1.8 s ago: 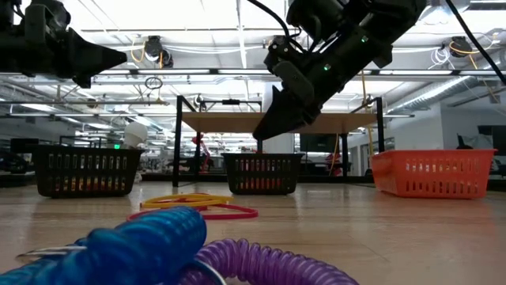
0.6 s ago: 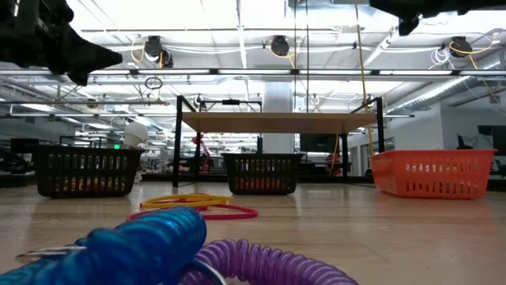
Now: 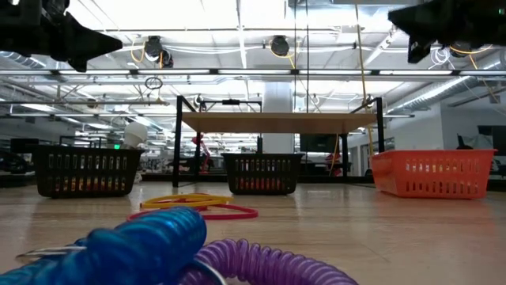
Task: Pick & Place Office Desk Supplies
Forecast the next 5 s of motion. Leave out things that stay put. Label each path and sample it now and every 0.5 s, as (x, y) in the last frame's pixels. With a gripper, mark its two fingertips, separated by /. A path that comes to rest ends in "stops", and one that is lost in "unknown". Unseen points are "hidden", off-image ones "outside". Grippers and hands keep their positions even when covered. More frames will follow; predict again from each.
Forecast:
robot's left gripper: (122, 44)/(122, 44) (122, 43)/(122, 43) (123, 50)/(123, 50) (119, 78)/(119, 78) (119, 75)/(118, 75) (118, 76)/(118, 75) (119, 76)/(118, 75) (122, 65)/(121, 64) stops
robot's right gripper: (390, 21)/(390, 21) (394, 45)/(394, 45) (389, 58)/(389, 58) (386, 80)/(386, 80) (385, 84)/(385, 84) (384, 91)/(384, 91) (384, 92)/(384, 92) (384, 74)/(384, 74) (371, 37)/(371, 37) (381, 51)/(368, 60) (498, 60)/(410, 91)

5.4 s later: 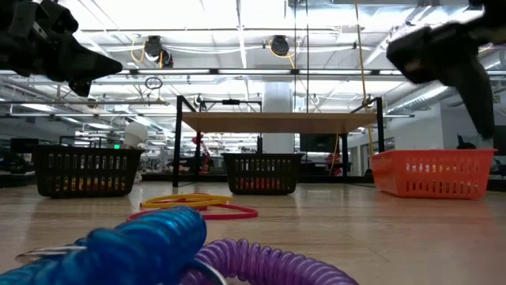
small yellow box: hidden hidden hidden hidden hidden hidden (408, 2) (410, 19) (401, 37) (391, 55) (389, 82)
robot's left gripper: (122, 67)/(121, 66) (121, 70)/(121, 69) (120, 79)/(119, 78) (120, 78)/(119, 77) (120, 78)/(119, 77) (120, 77)/(119, 76) (122, 79)/(121, 78) stops
robot's right gripper: outside/(467, 157) outside outside outside/(504, 239) (426, 22)/(386, 46) outside (408, 4)/(398, 18) (408, 31)/(399, 43) (406, 45)/(397, 56) (390, 35)/(387, 43) (400, 101)/(401, 103)

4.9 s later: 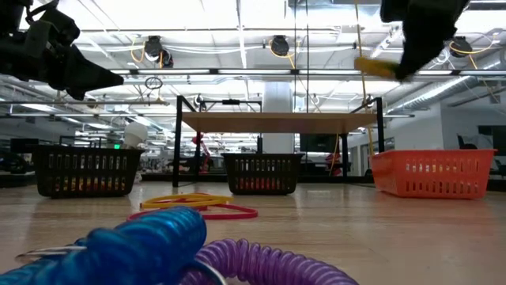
small yellow box: (384, 70) (409, 130) (419, 157) (421, 166) stops
robot's left gripper: (123, 81)/(123, 80) (123, 81)/(123, 80) (123, 81)/(123, 80) (123, 80)/(123, 79) (123, 80)/(123, 79) (123, 80)/(123, 79) (123, 80)/(123, 79) (123, 81)/(123, 80) (123, 90)/(122, 89) (152, 66)/(152, 66) (191, 74)/(191, 72)
robot's right gripper: (396, 87)/(397, 91) (427, 152)/(428, 151) (432, 170)/(432, 170) (435, 175)/(433, 174) (384, 88)/(379, 98) (393, 33)/(392, 34) (396, 38)/(396, 38) (398, 50)/(398, 50) (392, 64)/(392, 64) (391, 76)/(391, 76) (388, 86)/(388, 86)

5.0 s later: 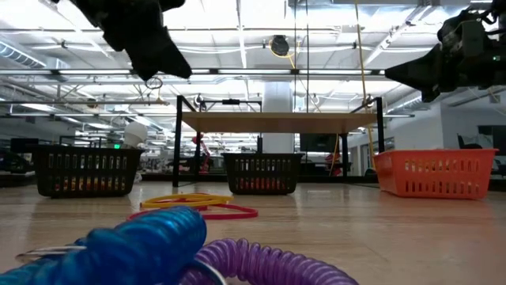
yellow rubber band: (186, 201) (186, 201) (186, 201) (189, 170) (193, 139) (188, 100) (155, 29) (109, 21) (90, 46) (93, 59) (85, 16)
red rubber band: (193, 211) (193, 211) (193, 211) (188, 207) (183, 203) (179, 201) (179, 210) stops
robot's left gripper: (191, 74)/(191, 72) (190, 160)/(184, 155) (180, 188)/(177, 188) (176, 205)/(172, 207) (183, 184)/(183, 184) outside outside (123, 1)/(123, 1) (102, 13)/(102, 13) (100, 21)/(100, 21) outside

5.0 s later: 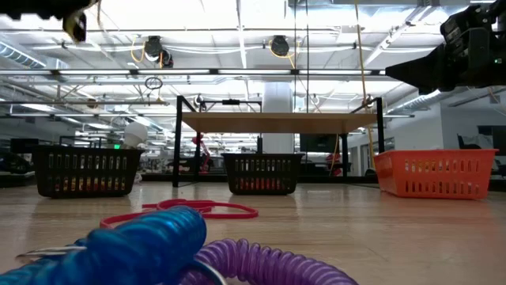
yellow rubber band: (85, 16) (104, 44) (111, 101) (114, 132) (98, 166) (93, 175) (91, 179) stops
robot's left gripper: outside outside (129, 56)/(129, 56) (118, 93)/(118, 93) (107, 124)/(107, 124) (102, 158)/(102, 158) (102, 167)/(101, 168) (107, 148)/(94, 146) (139, 6)/outside (112, 12)/(111, 11) (114, 34)/(114, 34)

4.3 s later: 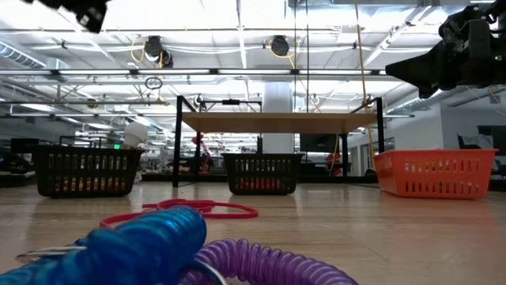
purple coil keychain: (263, 268) (263, 268) (263, 268) (263, 268) (263, 268) (263, 268) (263, 268) (263, 268) (269, 268) (274, 268) (274, 268)
robot's left gripper: outside (114, 30)/(114, 30) (114, 58)/(114, 58) (117, 69)/(117, 69) (118, 71)/(117, 69) (117, 72)/(117, 70) (118, 72)/(117, 70) (117, 72)/(117, 70) (117, 72)/(117, 70) (115, 70)/(114, 68) (113, 58)/(113, 57)
robot's right gripper: (388, 83)/(388, 83) (388, 84)/(388, 84) (388, 83)/(388, 83) (382, 61)/(382, 61) (341, 57)/(336, 63) (292, 60)/(278, 71) (199, 92)/(186, 118) (203, 199)/(194, 206) outside/(239, 269) (283, 187)/(280, 179) outside

